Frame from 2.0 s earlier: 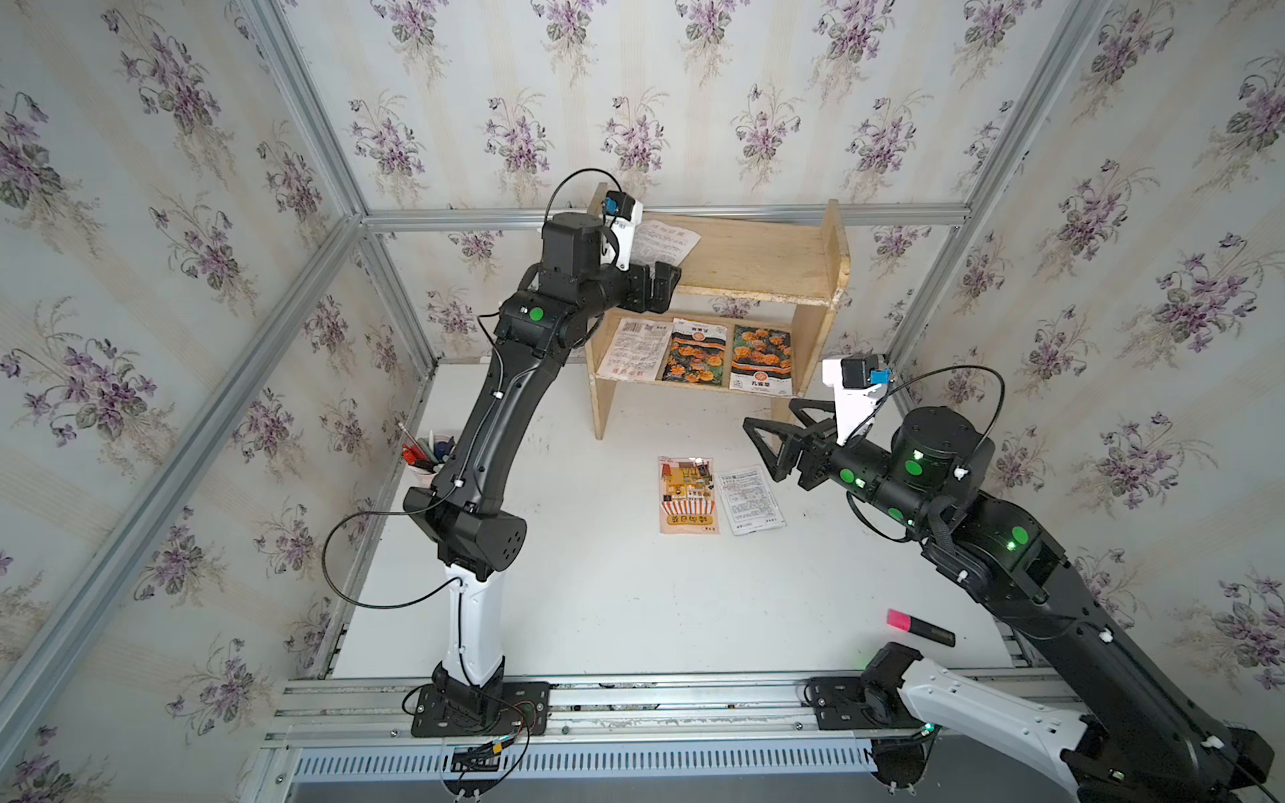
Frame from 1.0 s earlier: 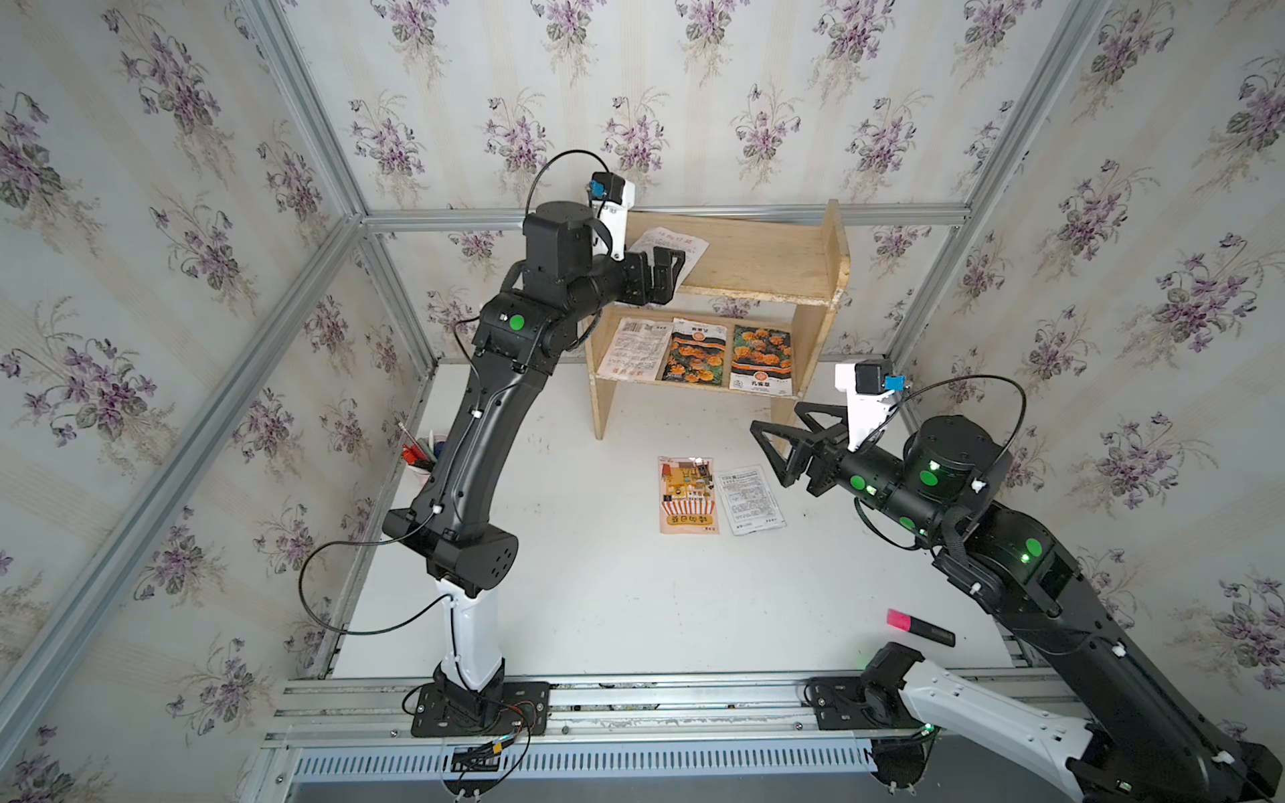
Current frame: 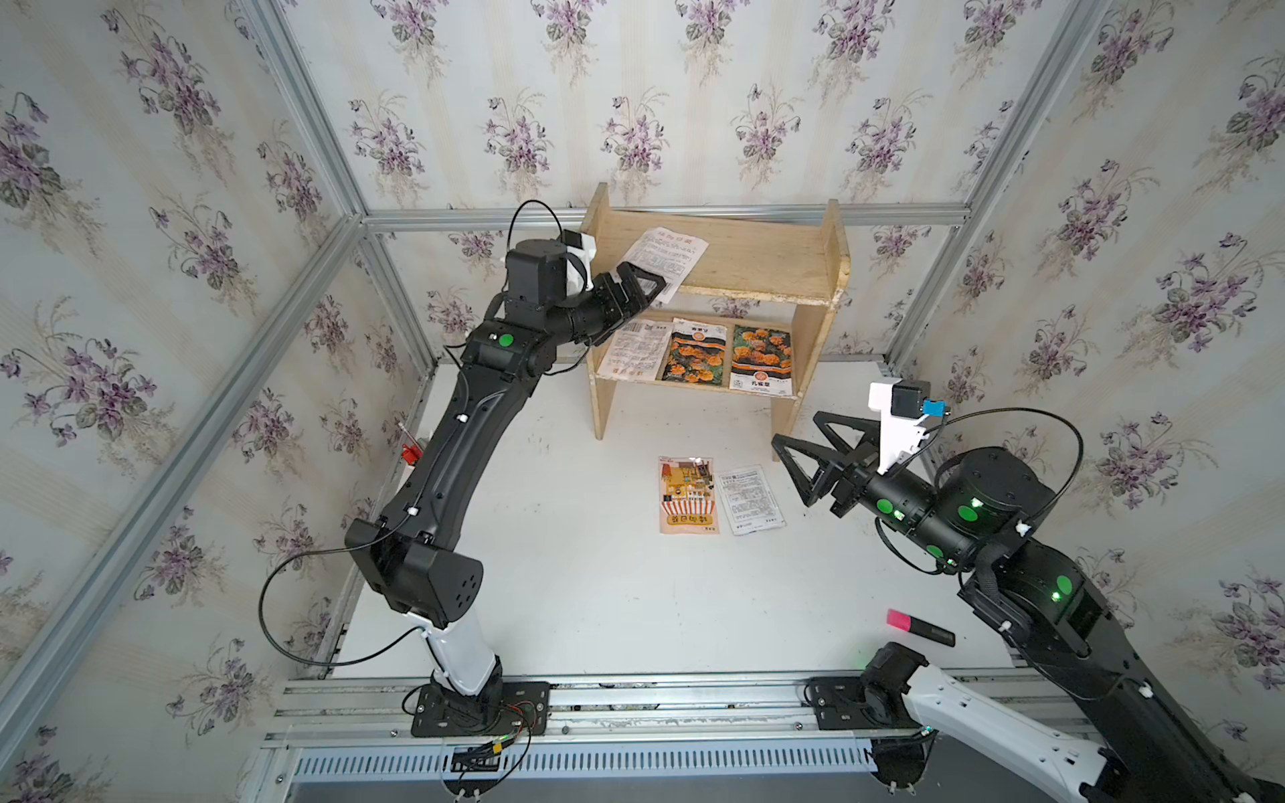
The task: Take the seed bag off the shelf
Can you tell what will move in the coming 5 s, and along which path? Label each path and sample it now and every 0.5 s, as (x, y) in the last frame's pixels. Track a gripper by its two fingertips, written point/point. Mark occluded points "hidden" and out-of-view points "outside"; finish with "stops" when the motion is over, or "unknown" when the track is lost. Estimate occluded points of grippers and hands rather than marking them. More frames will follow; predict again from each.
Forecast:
white printed seed bag: (657, 265) (657, 263) (662, 249) (672, 275) (684, 316) (697, 353) (714, 363) (731, 373) (737, 381) (709, 406) (660, 458)
robot's left gripper: (628, 309)/(661, 281) (645, 296)/(659, 280) (649, 291)/(656, 283) (652, 286)/(653, 285) (650, 325)/(651, 324) (676, 408)/(677, 408) (691, 425)/(692, 426) (700, 434)/(701, 435) (705, 435)/(710, 439) (640, 431)/(681, 456) (555, 483)/(608, 509)
robot's right gripper: (774, 438)/(813, 417) (771, 438)/(811, 417) (773, 439)/(812, 418) (767, 442)/(806, 421) (769, 439)/(800, 430) (751, 424)/(759, 419) (751, 416)/(753, 410) (751, 409)/(752, 405) (753, 404)/(753, 403) (727, 420)/(728, 420) (671, 467)/(672, 466)

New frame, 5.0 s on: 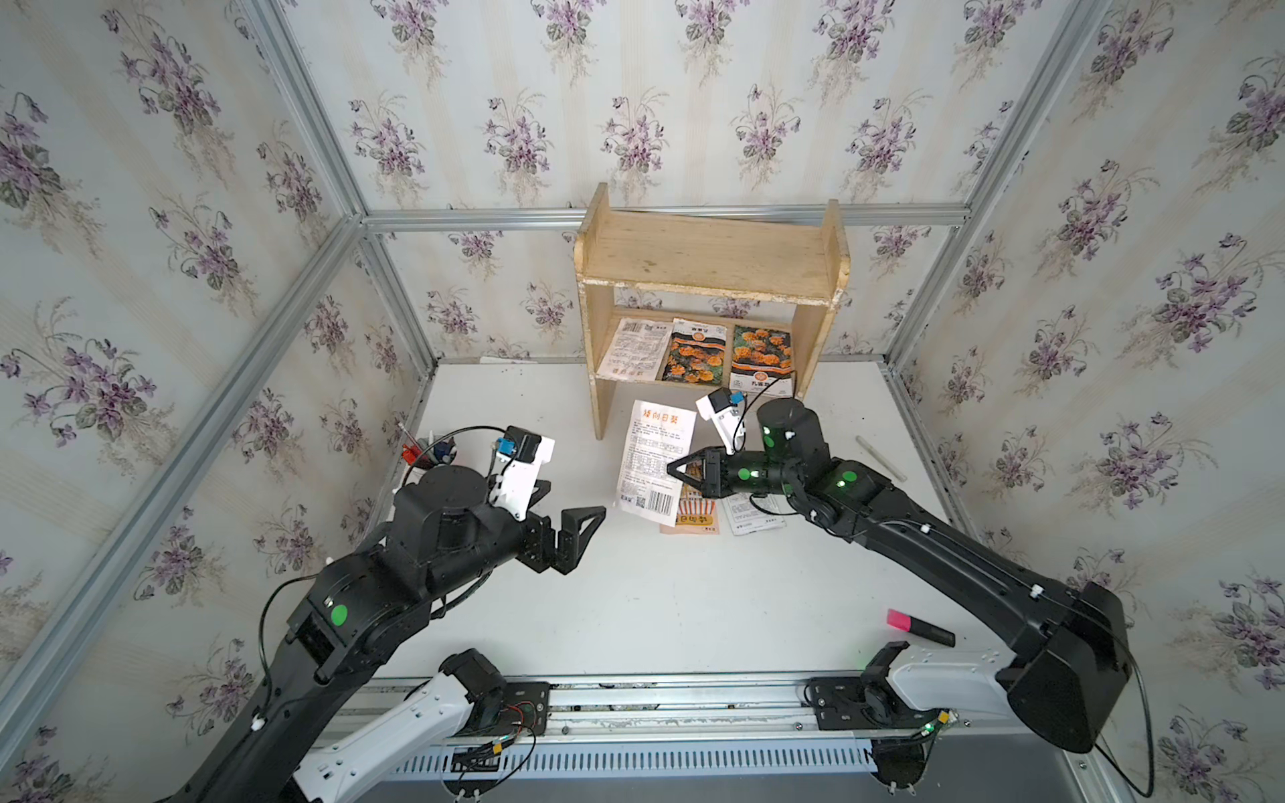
white printed seed bag: (657, 462) (624, 486) (612, 484) (622, 488) stops
robot's left gripper: (552, 485)/(605, 511) (546, 504)/(597, 531) (556, 511)/(603, 539) (556, 513)/(604, 541) (557, 515)/(605, 543) stops
robot's right gripper: (669, 469)/(670, 469) (637, 489)/(639, 489) (623, 487)/(625, 487) (635, 491)/(636, 491) (636, 487)/(645, 487) (639, 477)/(656, 475) (648, 480)/(665, 477) (682, 449)/(707, 443) (725, 386)/(754, 386) (736, 362)/(765, 361) (739, 349)/(767, 348)

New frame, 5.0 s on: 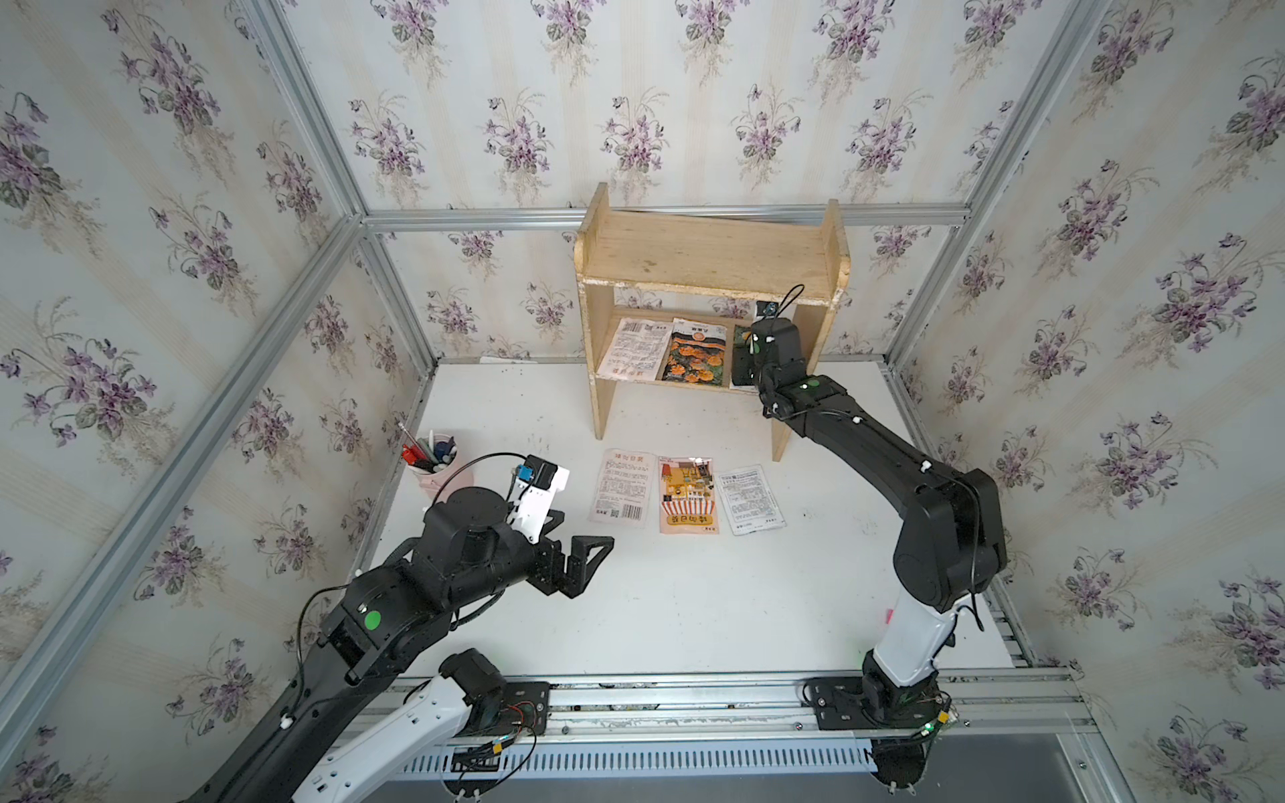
orange marigold seed bag: (761, 359) (761, 366) (761, 373) (761, 377) (761, 377) (761, 377) (761, 377) (762, 378) (770, 389) (768, 421) (740, 464)
robot's left gripper: (566, 517)/(613, 543) (569, 516)/(615, 542) (569, 515)/(616, 541) (571, 514)/(618, 540) (574, 516)/(620, 541) (575, 517)/(621, 542) (576, 518)/(622, 543) (581, 516)/(626, 542) (585, 516)/(629, 540) (607, 512)/(647, 525) (655, 489)/(684, 497)
robot's right gripper: (739, 349)/(767, 348) (749, 355)/(775, 356) (748, 368)/(774, 369) (760, 364)/(787, 366) (789, 403)/(814, 412) (792, 406)/(810, 417) (780, 398)/(795, 408) (777, 397)/(784, 402) (790, 402)/(791, 402) (796, 450)/(797, 450) (774, 495)/(774, 495)

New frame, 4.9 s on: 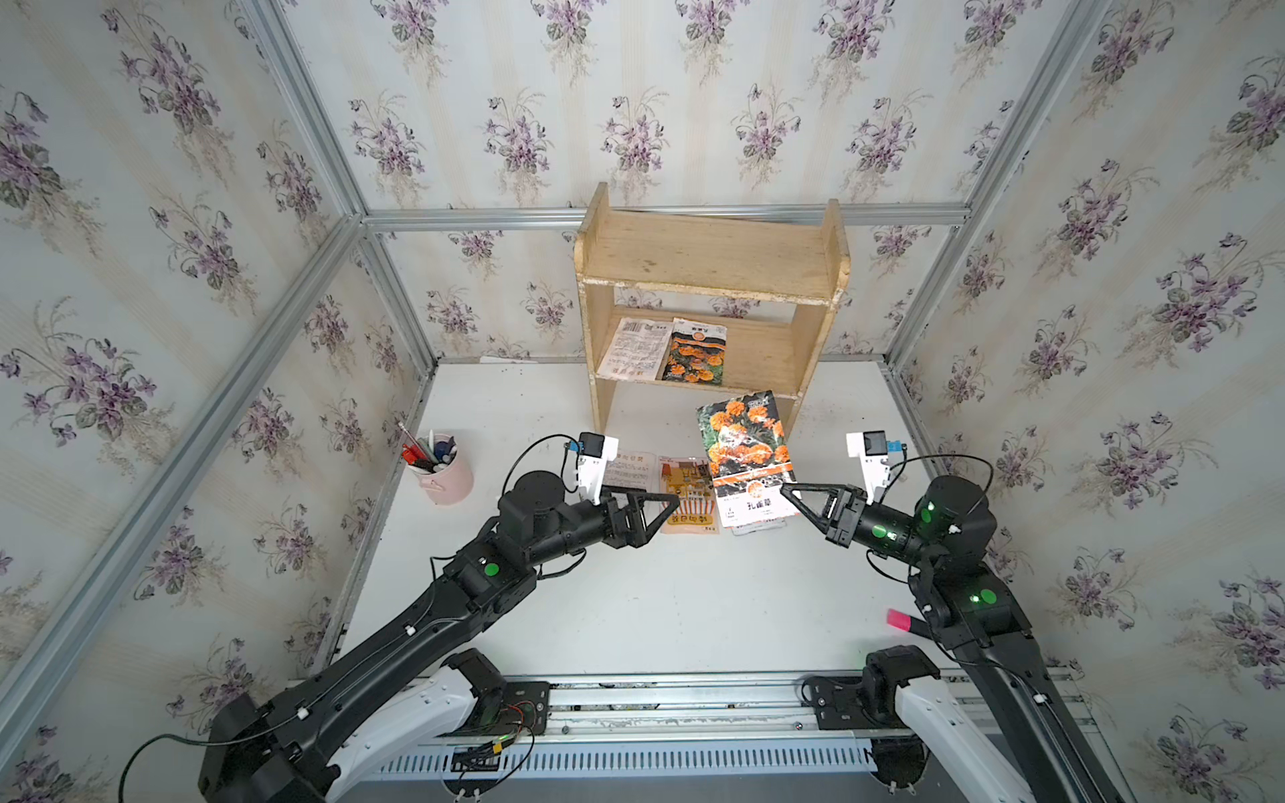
orange marigold seed bag: (749, 460) (707, 482) (711, 491) (723, 521) (750, 563) (778, 587) (786, 603) stops
robot's left gripper: (647, 494)/(677, 502) (688, 490)/(695, 493) (695, 491)/(696, 491) (705, 535)/(706, 535) (739, 574)/(740, 574) (765, 595)/(766, 595) (774, 610)/(776, 610) (760, 611)/(779, 608) (714, 593)/(761, 587) (658, 554)/(710, 566) (579, 524)/(635, 544)
robot's right gripper: (782, 488)/(783, 488) (744, 507)/(744, 507) (744, 502)/(749, 500) (769, 511)/(808, 513) (797, 525)/(844, 527) (796, 529)/(844, 531) (793, 534)/(841, 536) (791, 538)/(838, 539) (784, 540)/(828, 541) (756, 523)/(796, 522) (716, 456)/(759, 451)

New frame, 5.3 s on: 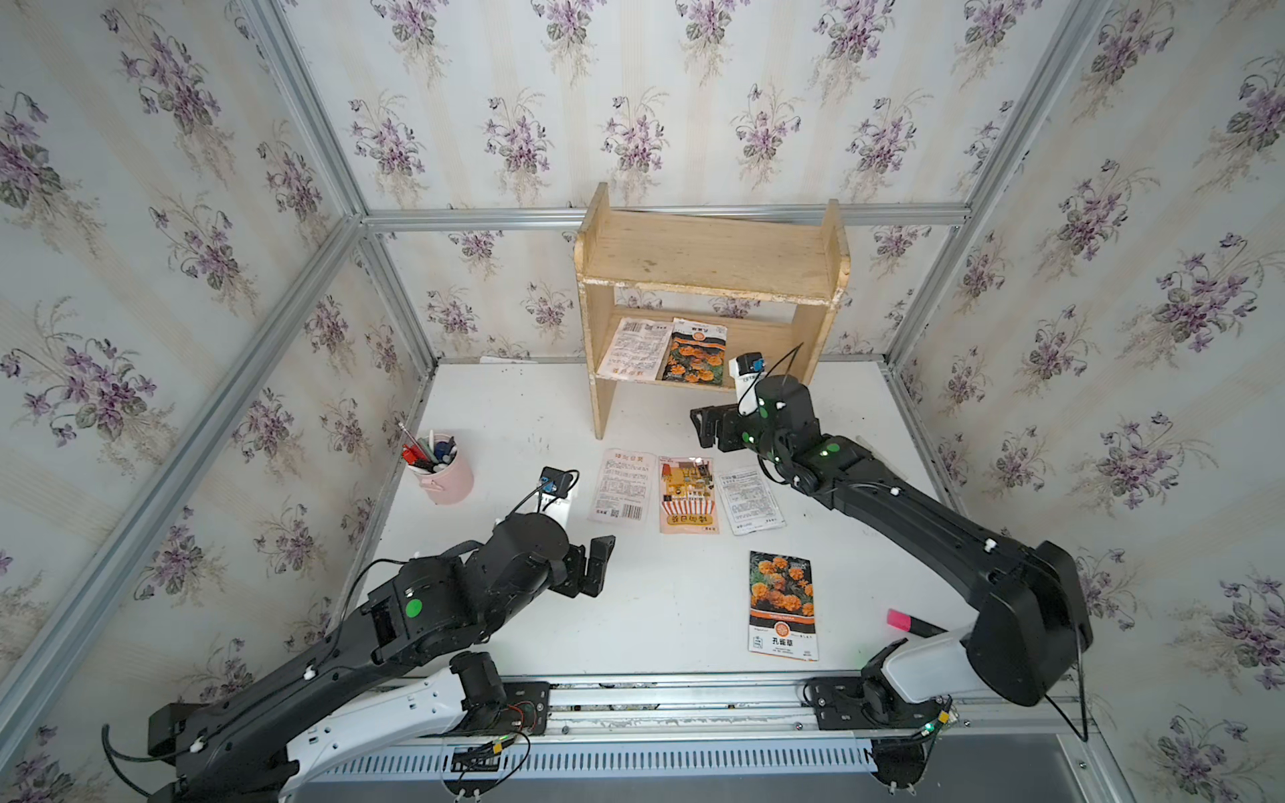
robot's right gripper: (692, 413)/(737, 406) (680, 375)/(727, 367) (670, 354)/(717, 346) (675, 364)/(720, 356) (681, 370)/(728, 361) (694, 365)/(744, 357) (741, 391)/(785, 399) (748, 403)/(775, 416) (736, 398)/(754, 410) (727, 389)/(741, 401) (727, 389)/(734, 396)

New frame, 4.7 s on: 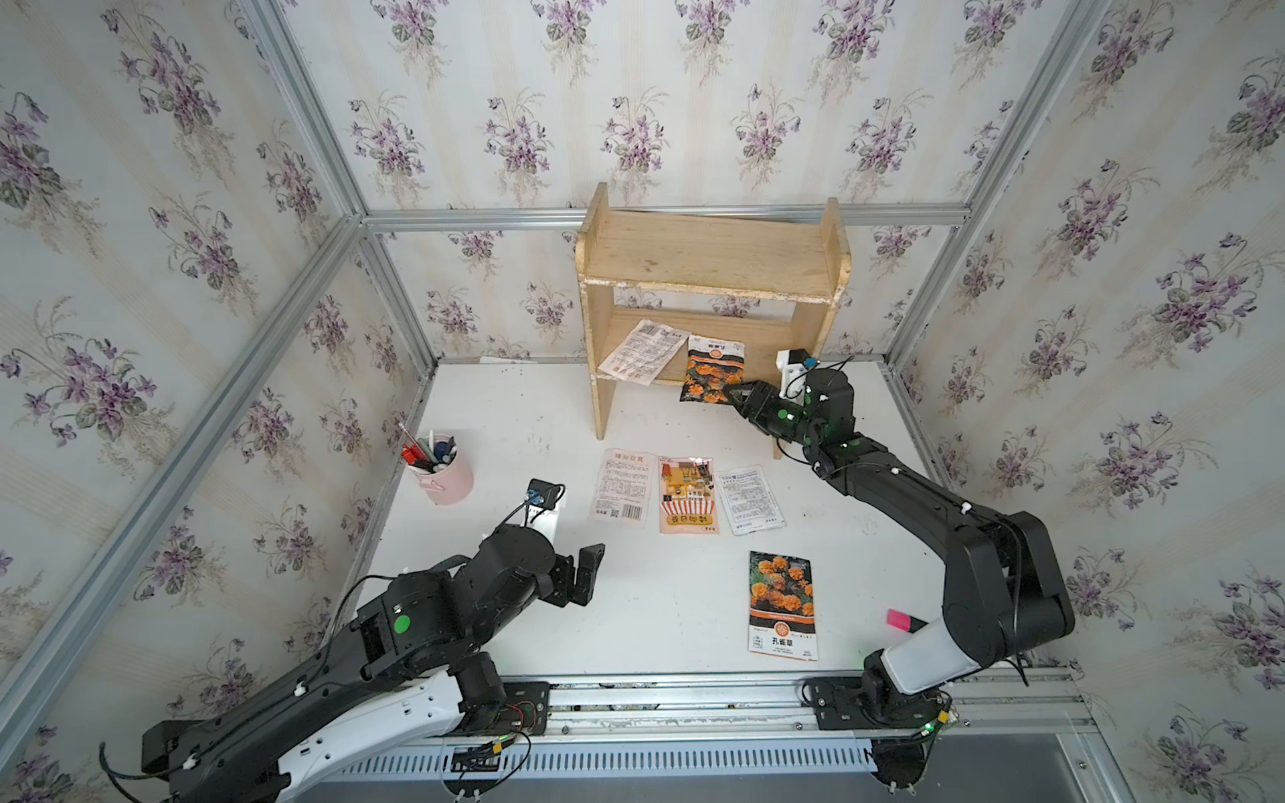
orange marigold seed bag: (713, 371) (711, 365) (721, 359) (717, 375) (694, 421) (672, 465) (666, 478) (671, 488) (669, 518) (674, 576) (691, 590)
robot's left gripper: (546, 531)/(603, 549) (545, 532)/(602, 550) (548, 530)/(605, 548) (564, 516)/(618, 532) (606, 494)/(642, 503) (636, 479)/(656, 487) (646, 482)/(653, 484) (654, 488)/(655, 489) (649, 522)/(650, 522) (652, 577)/(654, 577) (677, 588)/(678, 588)
robot's right gripper: (725, 388)/(737, 398) (729, 390)/(732, 392) (738, 385)/(739, 385) (734, 403)/(735, 404) (721, 461)/(721, 461) (709, 499)/(709, 499) (708, 509)/(708, 509) (716, 514)/(718, 512) (723, 524)/(746, 513) (730, 547)/(766, 542) (731, 548)/(768, 543)

